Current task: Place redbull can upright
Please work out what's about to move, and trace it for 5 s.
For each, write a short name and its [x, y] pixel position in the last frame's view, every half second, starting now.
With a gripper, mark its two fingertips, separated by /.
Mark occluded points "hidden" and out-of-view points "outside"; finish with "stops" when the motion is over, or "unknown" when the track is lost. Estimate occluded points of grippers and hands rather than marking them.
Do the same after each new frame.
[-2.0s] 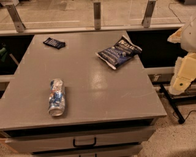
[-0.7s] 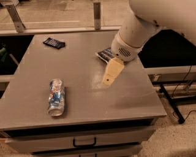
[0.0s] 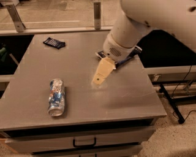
dented silver and blue Red Bull can: [57, 98] [57, 98] [57, 98] [57, 98] [57, 98] [57, 98] [57, 98] [57, 98] [56, 98] [63, 80] [70, 58]
robot gripper with yellow fingers: [96, 85]/[113, 46] [73, 84]/[100, 49] [59, 81]/[94, 55] [48, 80]/[90, 62] [42, 83]/[87, 69] [36, 86]/[84, 76] [38, 90]/[80, 85] [44, 90]/[74, 87] [49, 90]/[68, 89] [55, 73]/[72, 70] [60, 50]/[75, 47]

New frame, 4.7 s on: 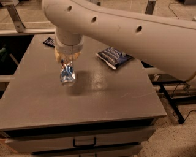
dented silver and blue Red Bull can: [67, 69] [71, 53] [72, 45] [72, 39] [70, 28] [64, 29] [60, 29] [56, 29] [54, 33] [54, 38] [55, 42]
robot gripper with yellow fingers: [58, 62]/[76, 59] [61, 44]/[75, 41] [62, 36]/[75, 32] [61, 30]/[74, 24] [59, 16]/[69, 9] [52, 17]/[63, 10] [47, 17]/[58, 9] [42, 17]/[52, 9] [40, 23]/[49, 14] [42, 30]/[50, 20] [44, 35]/[51, 24]

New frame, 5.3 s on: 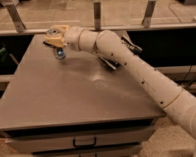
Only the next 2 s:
dented silver and blue Red Bull can: [56, 44] [58, 48] [62, 49] stops
robot gripper with yellow fingers: [45, 39]/[52, 28] [48, 42]/[54, 31] [49, 46]/[60, 31] [50, 55]/[73, 26] [53, 55]/[79, 23]

